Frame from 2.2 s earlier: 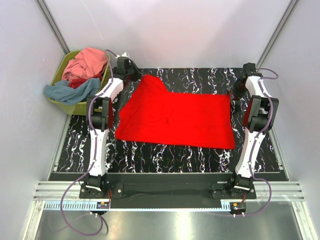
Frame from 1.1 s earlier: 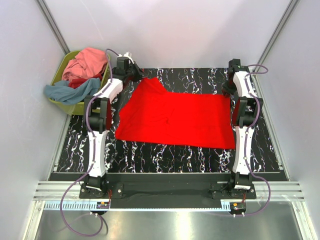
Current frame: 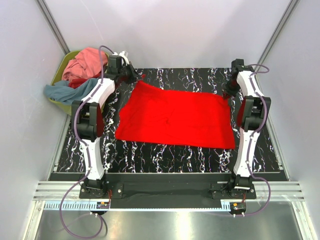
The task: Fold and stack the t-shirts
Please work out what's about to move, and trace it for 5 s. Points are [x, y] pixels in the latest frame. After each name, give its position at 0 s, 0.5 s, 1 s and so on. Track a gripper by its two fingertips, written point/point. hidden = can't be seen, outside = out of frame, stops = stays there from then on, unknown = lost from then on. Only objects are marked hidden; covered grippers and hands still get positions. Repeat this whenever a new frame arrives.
red t-shirt: [174, 116] [174, 119] [174, 124] stops
left gripper: [145, 76]/[138, 81] [143, 85]/[135, 90] [142, 94]/[133, 100] [137, 104]/[131, 107] [135, 112]/[130, 114] [138, 114]/[130, 115] [134, 111]/[126, 113] [128, 110]/[120, 113] [129, 113]/[120, 116] [128, 113]/[122, 115] [126, 111]/[122, 112]
right gripper: [223, 95]/[226, 98] [225, 103]/[227, 106] [226, 111]/[229, 114] [226, 115]/[230, 119] [226, 116]/[233, 122] [223, 109]/[233, 118] [198, 99]/[210, 107] [165, 92]/[178, 98] [150, 94]/[161, 100] [146, 100]/[155, 103] [146, 103]/[152, 104]

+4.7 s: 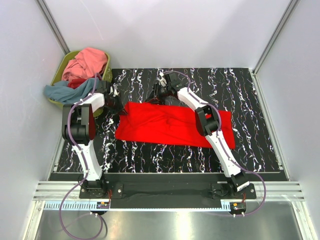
left gripper: [127, 113]/[123, 115] [125, 110]/[122, 111] [128, 117]/[125, 118] [129, 123]/[126, 124] [129, 128]/[126, 128] [126, 127]/[123, 128] [124, 131]/[119, 133] [127, 126]/[118, 129] [132, 103]/[123, 105] [132, 99]/[124, 101] [130, 102]/[124, 104]
right gripper: [146, 102]/[153, 104] [146, 103]/[151, 104] [150, 109]/[154, 109] [153, 120]/[157, 120] [154, 127]/[158, 127] [153, 126]/[157, 126] [151, 127]/[156, 128] [169, 121]/[177, 127] [214, 104]/[223, 113] [226, 109]/[231, 118] [226, 110]/[232, 118]

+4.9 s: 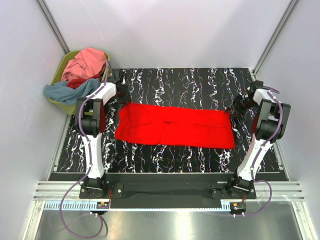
left gripper: [130, 102]/[124, 104] [130, 101]/[125, 104] [129, 101]/[125, 103] [129, 100]/[124, 102] [129, 98]/[122, 101] [157, 112]/[152, 112] [166, 116]/[162, 115] [165, 117]/[161, 116] [163, 118]/[159, 116] [161, 115]/[155, 114] [152, 114]/[143, 114]
right gripper: [226, 110]/[231, 118] [227, 110]/[232, 116] [229, 112]/[232, 116] [231, 110]/[236, 115] [235, 105]/[243, 113] [226, 117]/[230, 123] [225, 121]/[228, 127] [226, 121]/[229, 128] [228, 125]/[232, 128] [231, 124]/[236, 129] [230, 117]/[237, 125]

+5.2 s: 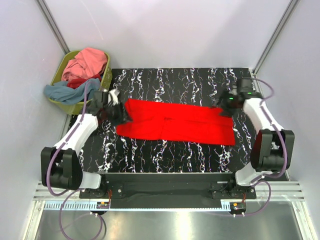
left gripper: [132, 121]/[122, 124] [131, 134]/[122, 139] [131, 134]/[124, 140] [132, 135]/[124, 141] [131, 137]/[123, 143] [131, 138]/[123, 142] [130, 139]/[125, 141] [130, 129]/[126, 131] [132, 115]/[129, 117] [134, 111]/[130, 113] [134, 109]/[131, 110]
right gripper: [213, 106]/[221, 115] [172, 129]/[182, 135] [162, 134]/[171, 141] [158, 136]/[166, 144] [157, 136]/[163, 142] [157, 136]/[162, 141] [157, 135]/[161, 138] [159, 133]/[162, 135] [159, 121]/[162, 123] [160, 115]/[163, 117] [161, 109]/[163, 111]

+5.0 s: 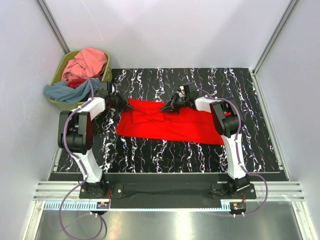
left gripper: [134, 109]/[131, 110] [134, 105]/[128, 108] [135, 106]/[129, 109] [138, 115]/[133, 116] [139, 117]/[134, 118] [145, 111]/[138, 114] [153, 107]/[148, 108] [157, 100]/[151, 102] [160, 93]/[154, 95] [162, 92]/[156, 94] [171, 92]/[164, 94]
right gripper: [161, 109]/[163, 112] [161, 108]/[164, 111] [159, 107]/[162, 110] [157, 112]/[160, 113] [169, 119]/[172, 120] [188, 119]/[192, 119] [191, 134]/[195, 133] [174, 132]/[178, 132] [162, 128]/[166, 129] [177, 132]/[181, 132] [170, 138]/[174, 139]

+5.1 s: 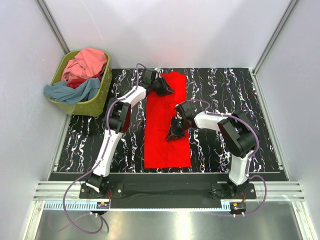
red t-shirt: [166, 121] [166, 121] [166, 121] [166, 121] [166, 121] [166, 121] [167, 122] [167, 124] [168, 121] [168, 110] [168, 107]
left gripper: [174, 92]/[166, 94] [157, 114]/[148, 116] [146, 140]/[135, 143] [145, 161]/[136, 166] [147, 162]/[139, 166] [147, 164]/[141, 167] [147, 166]/[142, 168] [146, 168]/[142, 169] [147, 155]/[144, 156] [151, 118]/[148, 119] [149, 113]/[146, 114]
right gripper: [166, 140]/[170, 140] [176, 145]/[184, 148] [183, 153]/[193, 158] [184, 162]/[192, 167] [185, 162]/[192, 167] [186, 162]/[192, 166] [188, 165]/[192, 168] [190, 168]/[193, 170] [191, 154]/[193, 156] [189, 120]/[192, 121] [188, 112]/[191, 114]

